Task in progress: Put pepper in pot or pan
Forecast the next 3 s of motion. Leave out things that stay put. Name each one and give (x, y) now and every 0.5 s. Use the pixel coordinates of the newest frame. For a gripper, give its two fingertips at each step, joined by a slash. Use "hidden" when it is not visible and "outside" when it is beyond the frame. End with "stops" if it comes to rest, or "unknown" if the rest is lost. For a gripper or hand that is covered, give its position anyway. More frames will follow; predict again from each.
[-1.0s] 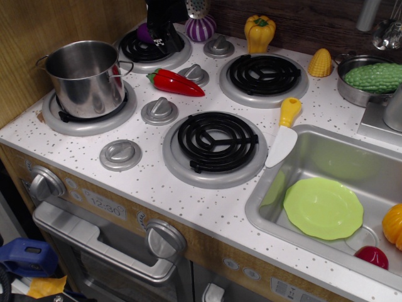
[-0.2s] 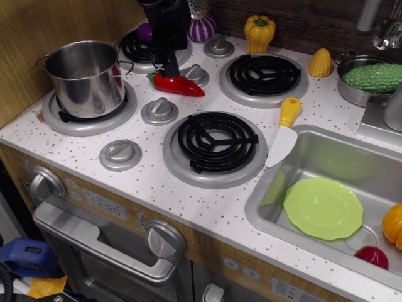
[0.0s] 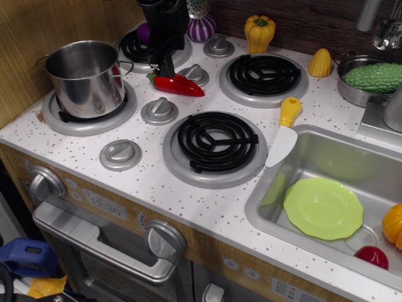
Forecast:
red chili pepper: (177, 83) (177, 83) (177, 83) (177, 83) (180, 72) (169, 31) (141, 8)
black robot gripper: (160, 76)/(171, 75) (160, 85)/(173, 64) (161, 94)/(175, 71) (164, 91)/(174, 74) (168, 77)/(178, 62) (158, 35)/(167, 22) (128, 11)/(140, 2)

